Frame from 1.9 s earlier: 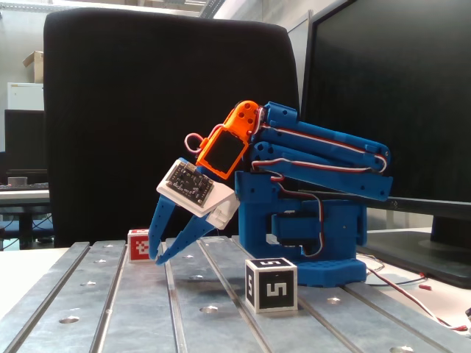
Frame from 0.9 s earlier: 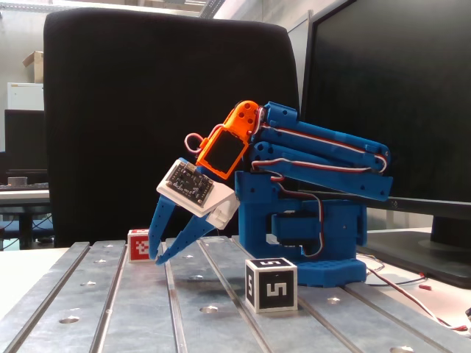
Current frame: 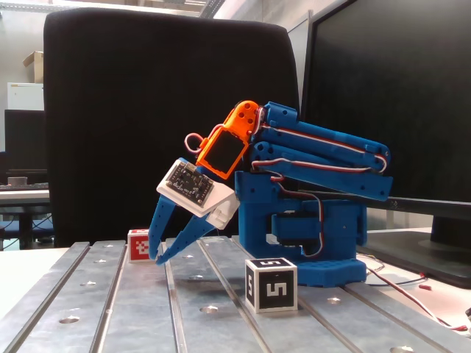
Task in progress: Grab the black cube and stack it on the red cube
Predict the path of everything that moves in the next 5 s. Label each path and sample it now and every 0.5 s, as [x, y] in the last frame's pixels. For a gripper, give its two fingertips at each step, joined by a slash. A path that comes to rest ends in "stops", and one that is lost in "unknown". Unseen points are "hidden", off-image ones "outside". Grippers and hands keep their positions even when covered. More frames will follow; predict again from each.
gripper: [149, 256]/[149, 256] [149, 256]/[149, 256] [148, 255]/[148, 255] [141, 234]/[141, 234] [128, 205]/[128, 205] [117, 201]/[117, 201] [179, 241]/[179, 241] [213, 246]/[198, 246] [222, 251]/[181, 250] [232, 249]/[183, 250] [245, 250]/[182, 255]

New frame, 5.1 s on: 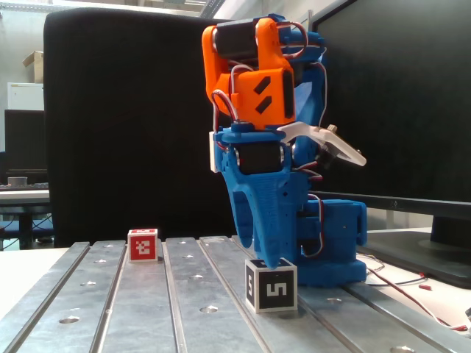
black cube: [271, 285] [271, 285] [271, 285] [271, 285] [271, 285] [271, 285] [271, 285] [270, 284] [268, 283] [234, 252] [167, 215]
gripper: [243, 252]/[179, 256] [243, 264]/[178, 268] [244, 270]/[178, 274] [243, 276]/[177, 278] [243, 279]/[178, 280] [241, 284]/[176, 284] [241, 286]/[193, 286] [242, 286]/[204, 286] [241, 285]/[203, 285] [219, 257]/[181, 255] [164, 222]/[135, 217]

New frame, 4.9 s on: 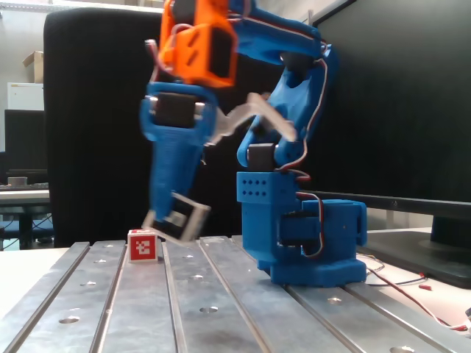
black cube: [176, 218] [134, 207] [139, 207] [126, 199] [143, 204] [143, 206] [143, 209] [142, 210] [142, 211] [143, 215] [142, 218]
gripper: [172, 224]/[139, 220] [144, 213]/[127, 207] [146, 212]/[138, 207] [133, 204]/[131, 201] [144, 207]/[140, 204] [147, 212]/[145, 209] [144, 213]/[144, 210] [144, 213]/[144, 211] [144, 214]/[145, 211] [146, 216]/[146, 213] [144, 223]/[145, 220]

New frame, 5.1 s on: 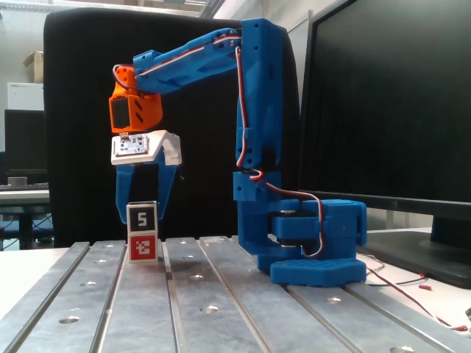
gripper: [144, 223]/[145, 220] [140, 223]/[141, 219] [141, 224]/[141, 220] [141, 224]/[141, 220] [142, 220]/[143, 213] [143, 196]/[143, 193] [121, 170]/[120, 166] [101, 173]/[102, 173] [97, 210]/[97, 210] [118, 226]/[118, 226] [134, 223]/[134, 223]

